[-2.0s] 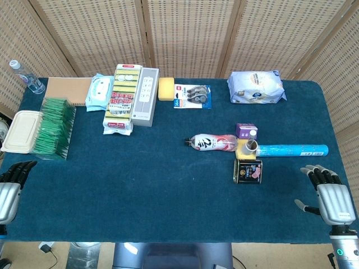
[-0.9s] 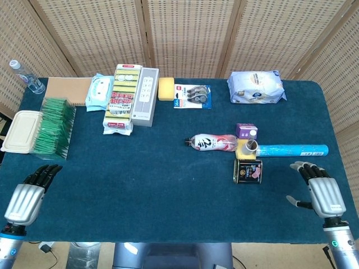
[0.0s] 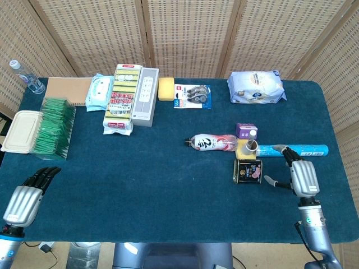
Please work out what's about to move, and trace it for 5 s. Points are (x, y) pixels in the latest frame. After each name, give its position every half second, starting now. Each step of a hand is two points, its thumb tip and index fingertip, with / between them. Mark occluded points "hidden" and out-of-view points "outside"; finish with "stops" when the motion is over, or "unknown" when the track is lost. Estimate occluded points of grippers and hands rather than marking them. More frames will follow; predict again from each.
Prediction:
left robot hand: (43, 183)/(61, 169) (45, 186)/(63, 173) (45, 186)/(62, 172) (46, 187)/(64, 173) (49, 189)/(67, 175) (51, 190)/(69, 176) (51, 190)/(70, 177) (51, 190)/(70, 177) (52, 190)/(71, 177) (54, 191)/(72, 178) (55, 192)/(74, 179)
right robot hand: (265, 177)/(273, 147) (262, 170)/(271, 141) (257, 169)/(266, 141) (257, 167)/(266, 139) (258, 162)/(268, 136) (254, 159)/(264, 134) (248, 158)/(258, 133) (245, 158)/(255, 133) (244, 158)/(254, 134) (242, 157)/(253, 136) (242, 154)/(251, 137)

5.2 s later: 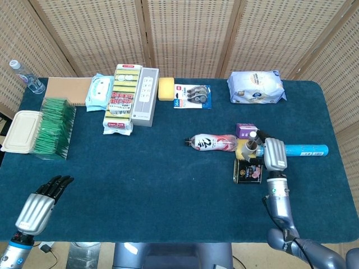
clear test tube with white cap: (250, 144) (250, 144) (250, 147) (251, 151) (250, 153) (247, 154) (245, 153) (244, 152) (243, 152) (242, 151) (241, 149)
right robot hand: (242, 153)/(251, 137) (243, 151)/(250, 138) (243, 150)/(249, 139) (242, 149)/(247, 140) (240, 149)/(245, 142) (237, 150)/(243, 145) (234, 149)/(241, 144) (232, 147)/(240, 143) (231, 146)/(239, 143) (230, 145)/(237, 143) (228, 143)/(236, 141)

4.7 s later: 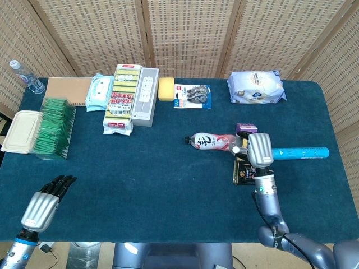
clear test tube with white cap: (241, 151) (240, 149) (241, 148) (243, 146) (248, 151) (261, 160) (264, 169) (266, 173) (272, 173) (276, 175) (278, 169)
left robot hand: (59, 192)/(77, 178) (61, 192)/(78, 179) (61, 192)/(78, 179) (61, 193)/(78, 179) (61, 193)/(79, 180) (62, 193)/(79, 180) (62, 194)/(80, 181) (63, 195)/(81, 182) (64, 195)/(81, 182) (64, 196)/(82, 183) (64, 200)/(82, 186)
right robot hand: (229, 145)/(237, 143) (227, 142)/(236, 140) (227, 141)/(236, 139) (227, 139)/(236, 137) (232, 142)/(241, 141) (244, 146)/(256, 145) (246, 159)/(258, 156) (249, 165)/(261, 163) (255, 164)/(266, 163) (260, 164)/(271, 165) (262, 155)/(273, 157)

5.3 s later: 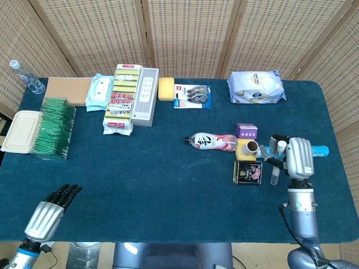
clear test tube with white cap: (278, 163) (264, 155) (254, 148) (248, 143) (245, 137) (246, 131) (249, 127) (252, 126) (252, 127) (251, 129) (250, 131)
right robot hand: (261, 146)/(272, 147) (248, 139)/(258, 139) (239, 131)/(249, 132) (233, 127)/(243, 128) (230, 121)/(240, 122) (230, 116)/(239, 117) (234, 112)/(243, 113) (237, 111)/(246, 112) (236, 112)/(245, 113) (235, 115)/(244, 115) (233, 119)/(243, 117)

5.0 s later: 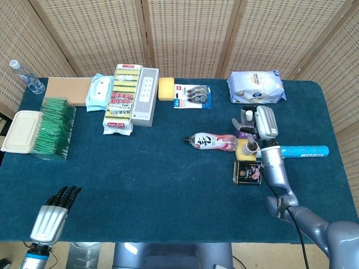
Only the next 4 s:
clear test tube with white cap: (250, 131) (251, 132) (251, 135) (251, 138) (252, 143) stops
left robot hand: (67, 205)/(82, 188) (68, 205)/(84, 188) (67, 205)/(82, 188) (68, 205)/(83, 189) (69, 205)/(85, 189) (71, 204)/(88, 189) (70, 201)/(88, 187) (63, 192)/(82, 179) (50, 182)/(70, 169)
right robot hand: (233, 119)/(243, 117) (234, 120)/(245, 118) (234, 124)/(244, 121) (237, 127)/(245, 123) (242, 131)/(248, 125) (248, 133)/(253, 126) (260, 144)/(263, 132) (281, 167)/(283, 152) (305, 193)/(308, 175)

